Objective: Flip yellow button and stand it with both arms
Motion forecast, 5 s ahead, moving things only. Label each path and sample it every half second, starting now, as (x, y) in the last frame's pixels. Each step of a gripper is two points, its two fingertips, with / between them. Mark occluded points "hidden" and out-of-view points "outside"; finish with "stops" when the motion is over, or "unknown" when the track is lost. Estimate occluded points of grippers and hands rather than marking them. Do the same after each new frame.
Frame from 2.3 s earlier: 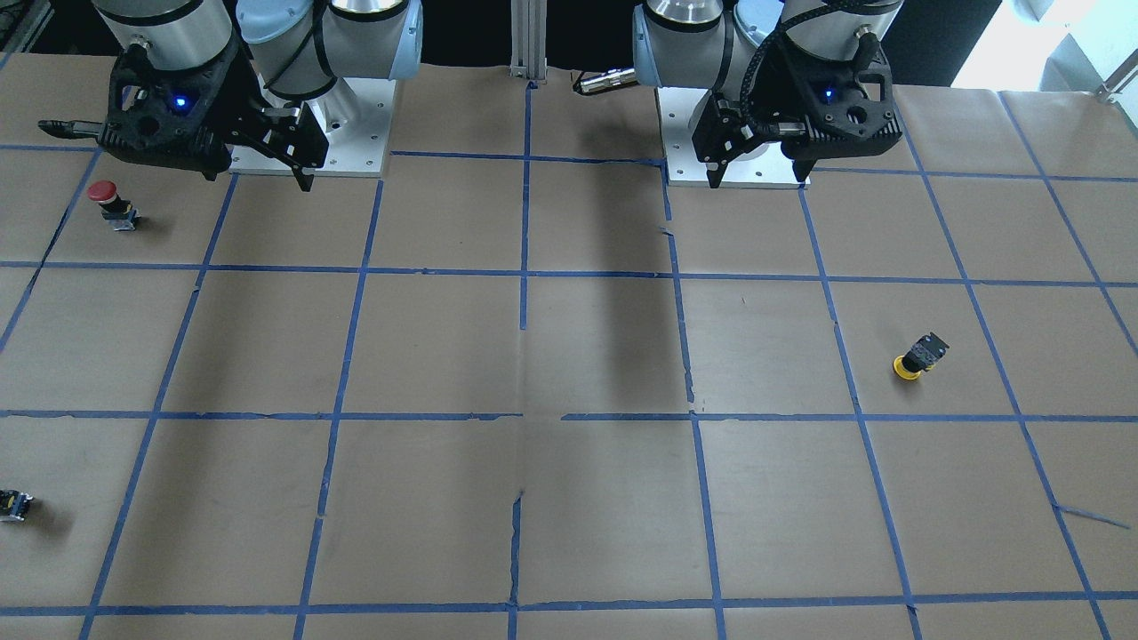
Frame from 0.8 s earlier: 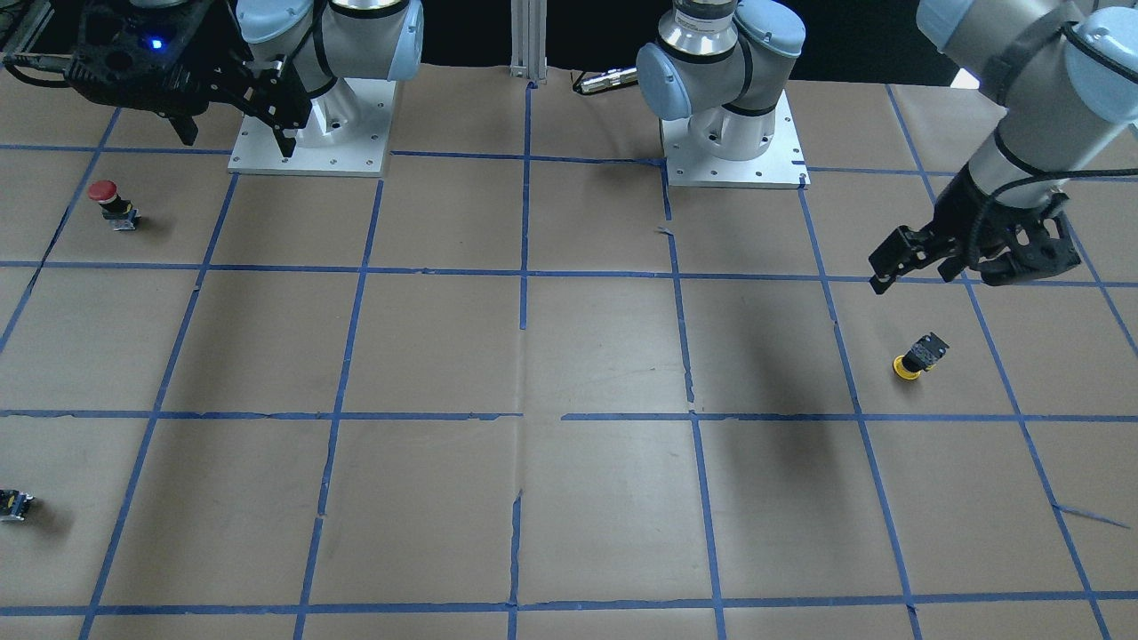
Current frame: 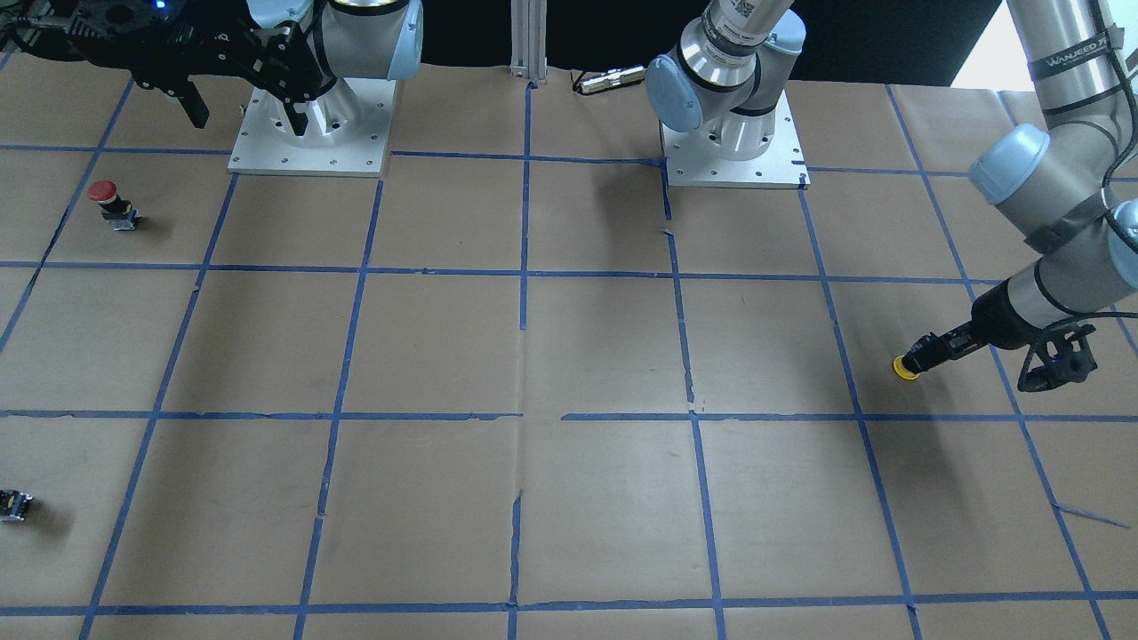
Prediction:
yellow push button: (919, 357) (919, 357) (918, 357) (873, 362) (823, 366) (657, 345) (535, 275) (439, 214) (431, 208) stops
robot's left gripper: (956, 347)/(910, 367) (941, 345)/(902, 363) (937, 341)/(908, 355) (918, 350)/(903, 358) (833, 349)/(823, 358) (678, 332)/(672, 343) (521, 249)/(515, 261) (458, 195)/(451, 204) (450, 182)/(445, 191) (448, 194)/(446, 204) (448, 194)/(446, 203)
robot's right gripper: (297, 130)/(208, 123) (304, 139)/(217, 133) (300, 156)/(213, 149) (328, 159)/(252, 143) (375, 165)/(318, 144) (402, 200)/(356, 172) (410, 232)/(374, 197) (378, 240)/(359, 198) (380, 235)/(365, 186) (389, 218)/(377, 168) (401, 216)/(390, 169)

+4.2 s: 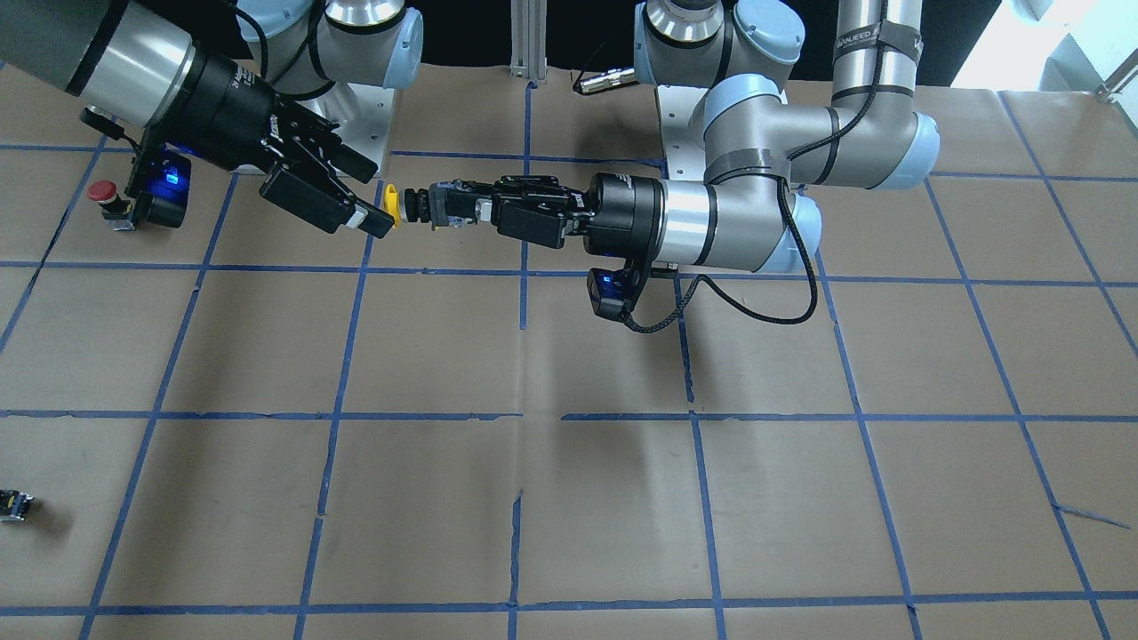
yellow push button: (427, 204) (426, 204) (426, 204) (425, 204) (417, 207) (393, 214) (305, 235) (227, 256) (152, 277) (78, 298) (52, 312)
robot's left gripper: (449, 191)/(446, 200) (448, 193)/(446, 204) (448, 193)/(445, 203) (448, 191)/(445, 200) (455, 186)/(449, 205) (465, 194)/(446, 217) (484, 240)/(437, 257) (545, 205)/(478, 229) (738, 179)/(658, 187) (796, 225)/(714, 218) (814, 224)/(733, 225)
robot's right gripper: (386, 226)/(372, 176) (395, 218)/(384, 168) (405, 214)/(395, 173) (408, 208)/(402, 186) (407, 207)/(402, 185) (380, 217)/(375, 197) (286, 240)/(271, 228) (203, 245)/(178, 240) (110, 275)/(76, 281) (62, 298)/(28, 312) (53, 293)/(22, 310)

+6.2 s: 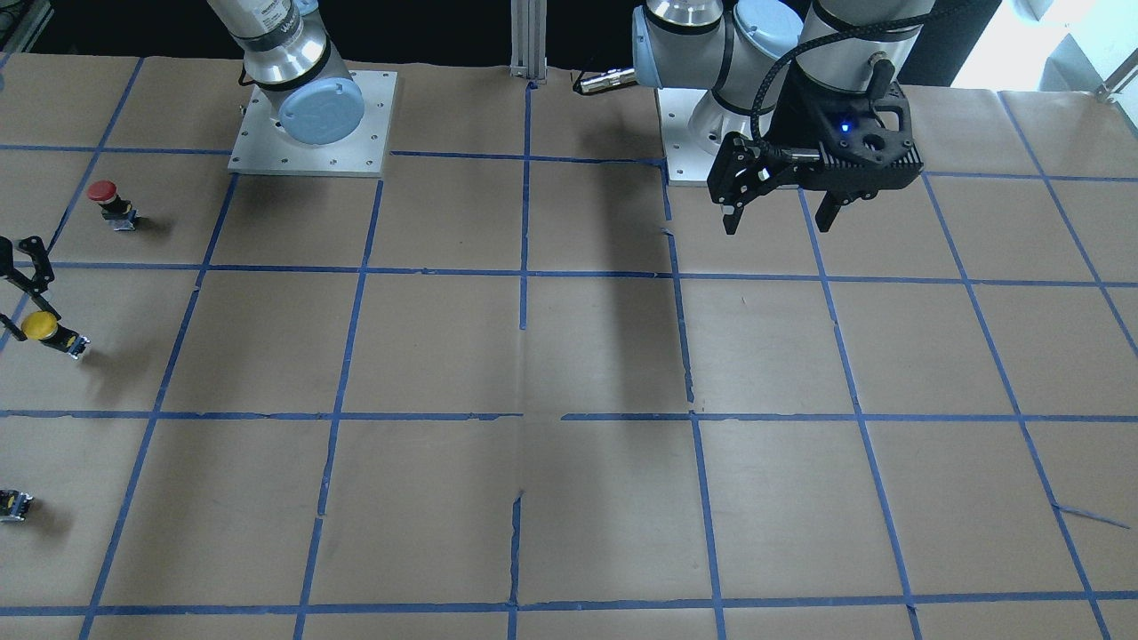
robot's right gripper: (59, 320)/(30, 337) (66, 323)/(38, 340) (79, 304)/(19, 342) (30, 284)/outside (16, 240)/outside (65, 217)/outside (194, 206)/(131, 182) (299, 164)/(225, 142) (304, 150)/(227, 128) stops

